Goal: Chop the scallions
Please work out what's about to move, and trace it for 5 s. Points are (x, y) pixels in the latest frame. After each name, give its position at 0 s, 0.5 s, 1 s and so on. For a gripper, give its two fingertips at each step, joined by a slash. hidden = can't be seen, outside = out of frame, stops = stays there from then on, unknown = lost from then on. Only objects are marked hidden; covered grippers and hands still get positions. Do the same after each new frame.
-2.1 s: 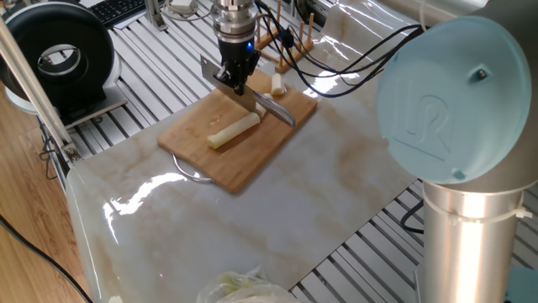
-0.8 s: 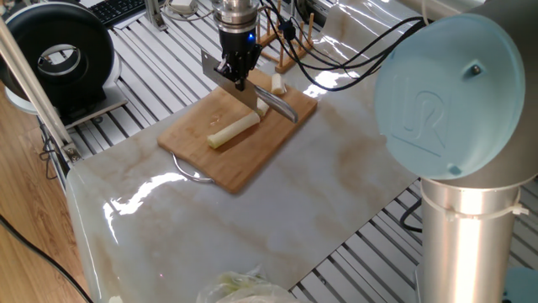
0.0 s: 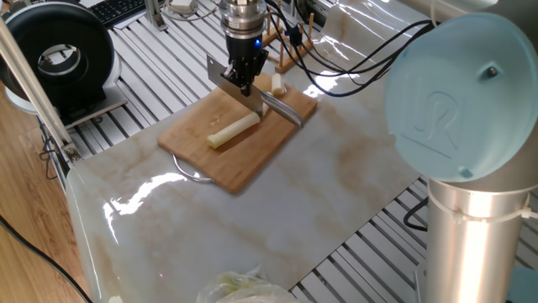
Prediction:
steel cleaver: (249, 93) (256, 95) (259, 95) (260, 95) (262, 93) (260, 85) (256, 73) (250, 60) (245, 55) (248, 56) (253, 58)
gripper: (247, 95)/(247, 95) (254, 97)/(254, 97) (256, 96)/(257, 96) (256, 97)/(257, 97) (259, 95)/(259, 95) (258, 87)/(258, 86) (252, 74)/(252, 74) (248, 63)/(248, 62) (242, 57)/(243, 57) (247, 60)/(247, 59) (255, 63)/(255, 63)

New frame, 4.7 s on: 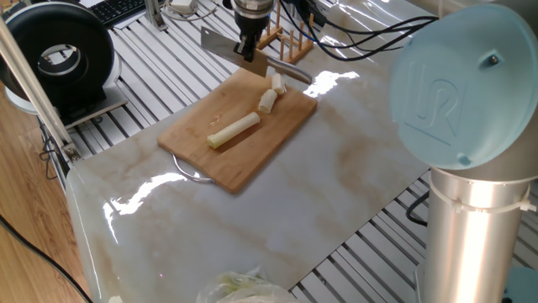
steel cleaver: (250, 57) (255, 59) (258, 59) (260, 59) (263, 63) (259, 65) (256, 67) (259, 68) (262, 69) (264, 70) (267, 71)
short scallion piece: (278, 84) (278, 84) (278, 84) (279, 85) (280, 86) (281, 87) (282, 88) (284, 88) (285, 89) stops
gripper: (248, 60)/(248, 60) (255, 64)/(256, 63) (257, 63)/(257, 62) (259, 63)/(259, 63) (263, 68)/(263, 68) (259, 69)/(259, 69) (254, 71)/(254, 71) (258, 74)/(259, 74) (261, 73)/(261, 73) (263, 73)/(263, 73) (266, 74)/(266, 74)

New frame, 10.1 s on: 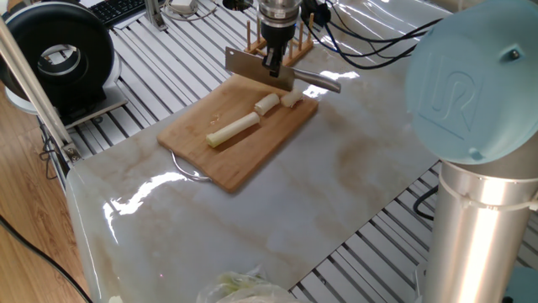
steel cleaver: (275, 72) (275, 72) (269, 74) (268, 74) (267, 74) (261, 72) (254, 75) (252, 80) (252, 85) (252, 90) (253, 91)
gripper: (274, 76)/(274, 76) (274, 77)/(275, 77) (267, 78)/(267, 78) (264, 82)/(265, 81) (264, 82)/(264, 81) (261, 75)/(261, 75) (253, 77)/(254, 77) (246, 84)/(246, 84) (246, 91)/(247, 91) stops

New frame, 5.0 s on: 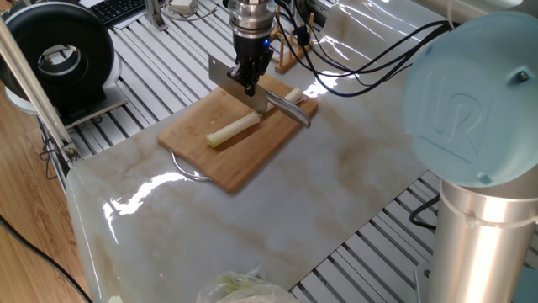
steel cleaver: (253, 91) (256, 92) (258, 94) (261, 96) (263, 95) (265, 91) (265, 88) (267, 85) stops
short scallion piece: (267, 105) (269, 104) hidden hidden hidden hidden hidden (273, 97) (274, 94) (276, 92) hidden
gripper: (249, 95)/(249, 94) (253, 96)/(253, 95) (255, 98)/(256, 98) (258, 100)/(259, 99) (261, 99)/(261, 99) (263, 96)/(263, 95) (262, 91)/(262, 91) (265, 88)/(265, 88) stops

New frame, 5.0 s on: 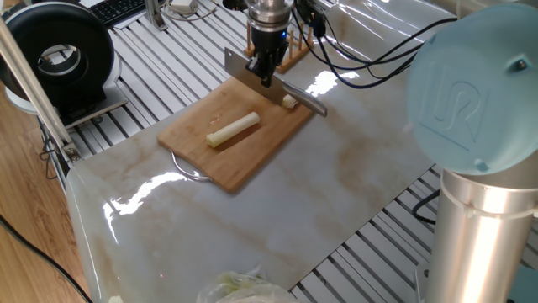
steel cleaver: (269, 82) (261, 83) (247, 91) (228, 106) (220, 118) (212, 134) (224, 129) (248, 123) (274, 123) (293, 130) (301, 133)
gripper: (266, 86)/(266, 85) (259, 86)/(259, 85) (244, 92)/(245, 92) (227, 104)/(228, 103) (209, 119)/(210, 119) (208, 135)/(209, 135) (218, 133)/(219, 133) (243, 126)/(244, 126) (275, 125)/(276, 125) (293, 132)/(293, 132) (298, 137)/(299, 137)

